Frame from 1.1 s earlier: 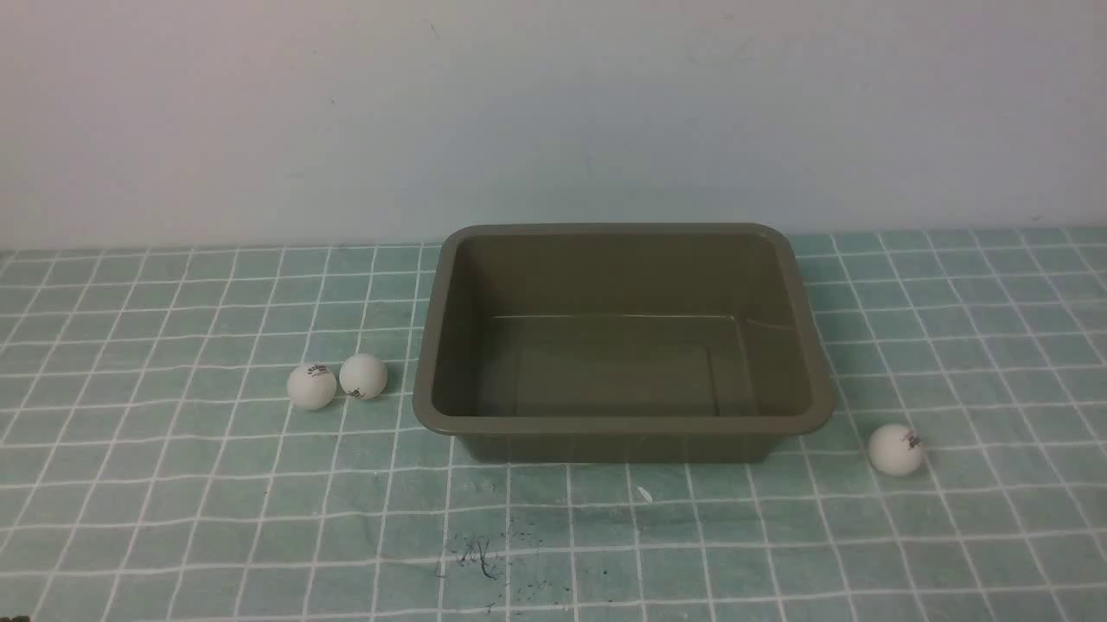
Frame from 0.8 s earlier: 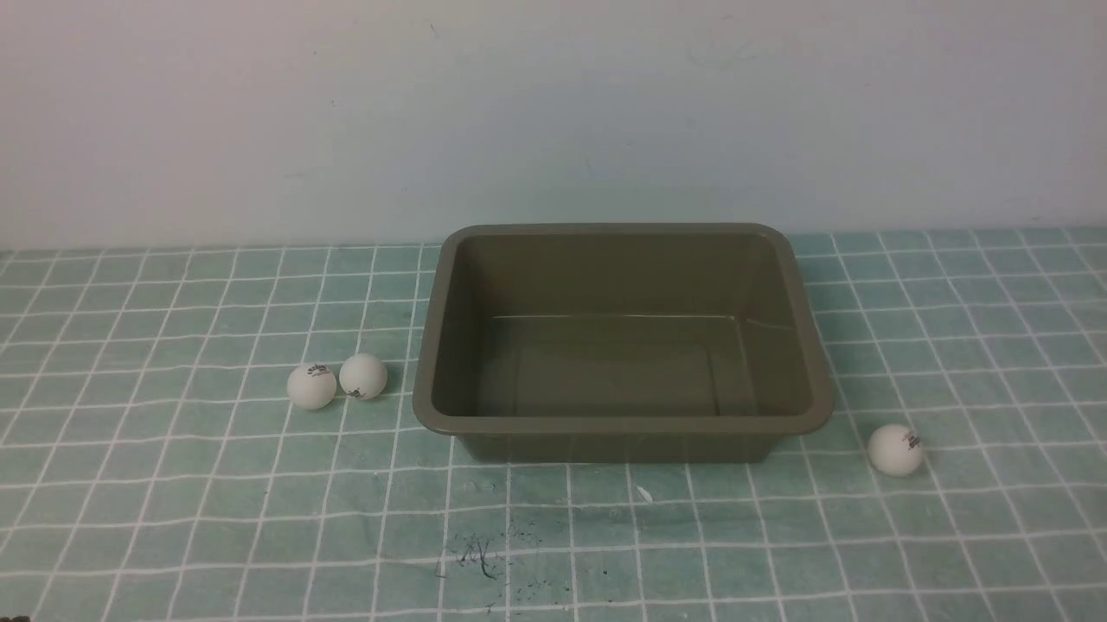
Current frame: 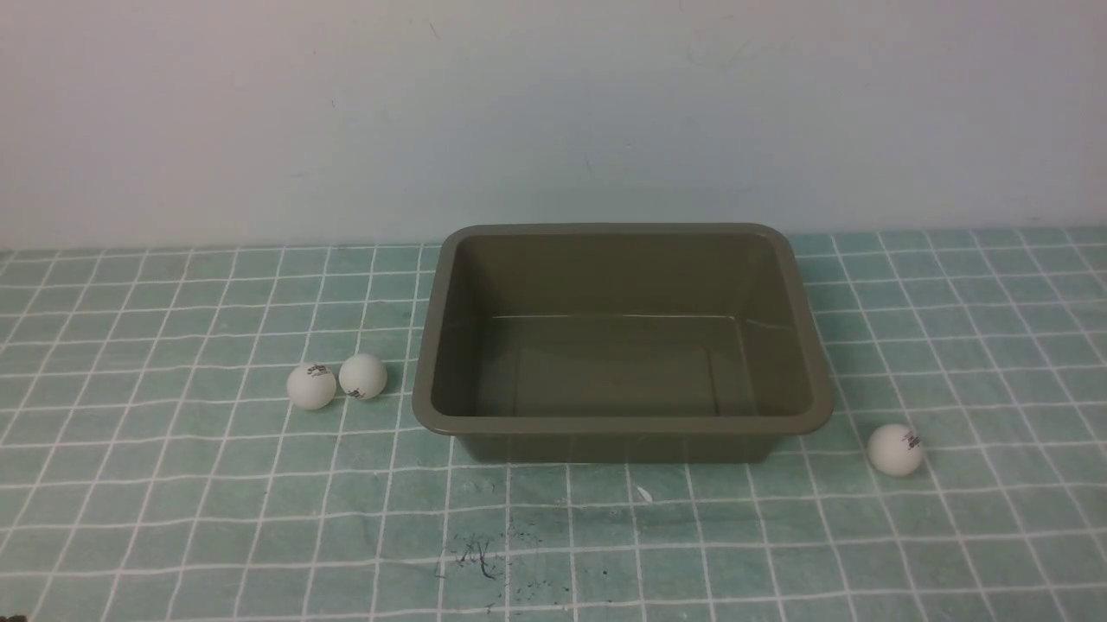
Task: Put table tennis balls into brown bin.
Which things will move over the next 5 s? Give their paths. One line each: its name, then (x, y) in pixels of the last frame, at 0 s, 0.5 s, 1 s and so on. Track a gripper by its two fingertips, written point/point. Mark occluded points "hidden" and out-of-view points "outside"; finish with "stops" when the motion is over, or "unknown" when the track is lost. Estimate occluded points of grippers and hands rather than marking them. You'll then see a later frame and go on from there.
white table tennis ball: (311, 385) (311, 385) (311, 385) (311, 385) (311, 385) (294, 381) (406, 342) (558, 386) (640, 415) (675, 428) (645, 424)
white table tennis ball: (362, 377) (362, 377) (362, 377) (362, 377) (362, 377) (368, 377) (383, 379) (389, 382) (389, 382) (377, 376) (400, 325)
white table tennis ball: (896, 449) (896, 449) (896, 449) (896, 449) (896, 449) (896, 449) (896, 449) (878, 392) (843, 286) (746, 315) (729, 338)
robot's left gripper: outside outside outside (184, 406)/(184, 406) (255, 354)/(296, 353) (285, 380)/(323, 380) (412, 265)/(449, 271) (438, 271)/(501, 284) (277, 326)/(280, 326) (362, 371)/(413, 378) (319, 287)/(357, 292)
robot's right gripper: outside outside outside outside outside outside (980, 432)/(1028, 438) (873, 455)/(946, 467) (867, 301)/(915, 309) (747, 206)/(822, 198) outside

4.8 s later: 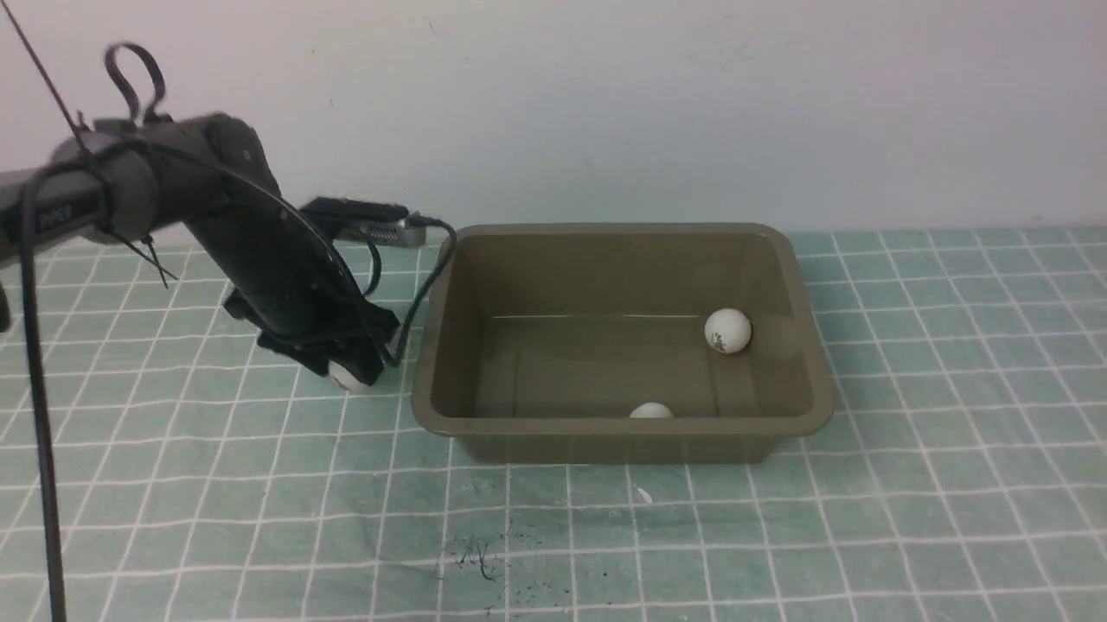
white table tennis ball: (652, 425) (630, 422) (630, 422) (652, 420) (669, 420) (672, 420) (661, 420) stops
white table tennis ball: (353, 365) (495, 245) (597, 378) (643, 373) (668, 360) (673, 354) (661, 360) (649, 365) stops
white table tennis ball: (728, 330) (732, 354) (730, 375) (725, 366) stops
robot's left gripper: (342, 370)/(376, 376) (489, 244)/(525, 253) (492, 208)/(516, 214) (234, 12)/(234, 12) outside outside outside stops

